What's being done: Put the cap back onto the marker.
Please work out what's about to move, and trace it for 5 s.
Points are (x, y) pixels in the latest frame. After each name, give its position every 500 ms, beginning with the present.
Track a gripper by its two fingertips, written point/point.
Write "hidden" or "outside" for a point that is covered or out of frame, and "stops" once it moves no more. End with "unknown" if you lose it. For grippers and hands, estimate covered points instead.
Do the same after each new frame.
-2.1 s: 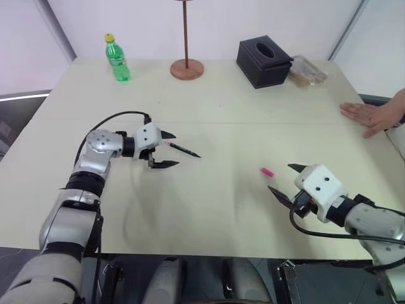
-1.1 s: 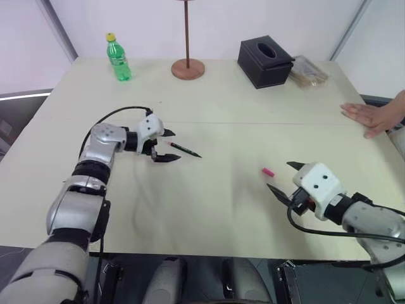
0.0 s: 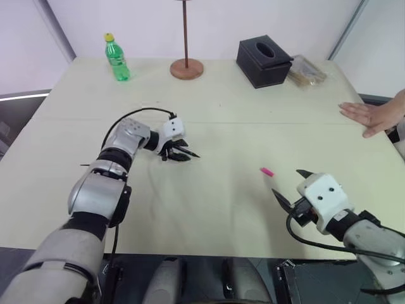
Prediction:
black marker pen: (184, 150) (186, 154) (189, 155) (188, 156) (184, 155) (185, 155) (192, 161) (201, 161) (206, 160) (210, 160) (210, 160)
pink marker cap: (267, 172) (267, 172) (267, 172) (267, 172) (267, 172) (266, 171) (259, 171) (242, 174) (240, 172) stops
left gripper: (189, 146)/(191, 159) (193, 151)/(193, 153) (197, 153)/(197, 155) (197, 154)/(197, 158) (193, 153)/(193, 157) (195, 154)/(195, 158) (201, 161)/(201, 165) (211, 161)/(211, 165) (215, 160)/(214, 164) (218, 159)/(217, 163) (219, 159)/(218, 163)
right gripper: (296, 170)/(271, 188) (292, 167)/(269, 185) (286, 161)/(265, 178) (279, 157)/(263, 174) (271, 162)/(258, 178) (267, 167)/(258, 177) (260, 168)/(256, 173) (243, 172)/(241, 177) (241, 169)/(238, 175) stops

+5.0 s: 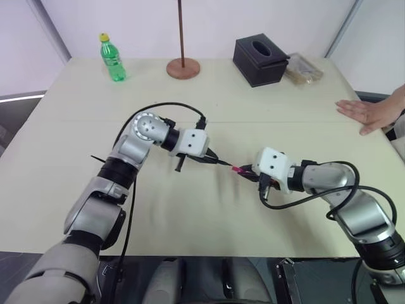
black marker pen: (210, 160) (210, 160) (211, 161) (212, 160) (213, 161) (213, 161) (213, 161) (213, 160) (211, 162) (204, 159) (193, 153)
pink marker cap: (239, 170) (239, 169) (238, 168) (237, 167) (236, 167) (235, 167) (234, 167) (234, 166) (232, 168) (223, 159) (210, 146)
left gripper: (219, 159)/(218, 163) (219, 159)/(218, 164) (220, 160)/(218, 165) (220, 160)/(219, 164) (221, 160)/(220, 164) (222, 160)/(221, 165) (222, 160)/(221, 164) (222, 160)/(221, 164) (221, 162)/(220, 166) (212, 157)/(212, 160) (200, 149)/(201, 152)
right gripper: (239, 167)/(237, 173) (239, 167)/(237, 172) (239, 165)/(237, 171) (238, 164)/(236, 170) (236, 164)/(234, 169) (235, 164)/(233, 169) (235, 164)/(233, 169) (235, 163)/(233, 168) (233, 165)/(231, 170) (239, 163)/(233, 179) (251, 163)/(239, 187)

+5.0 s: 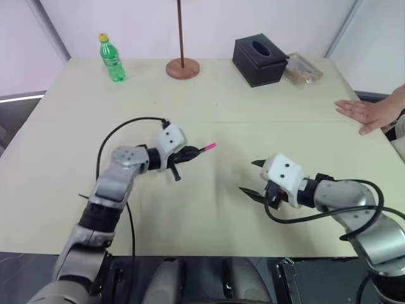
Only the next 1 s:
black marker pen: (193, 153) (156, 161) (147, 168)
pink marker cap: (210, 146) (168, 149) (157, 156)
left gripper: (200, 149)/(201, 152) (161, 156)/(163, 158) (143, 158)/(169, 172)
right gripper: (251, 163)/(239, 187) (249, 175)/(234, 198) (249, 174)/(234, 197)

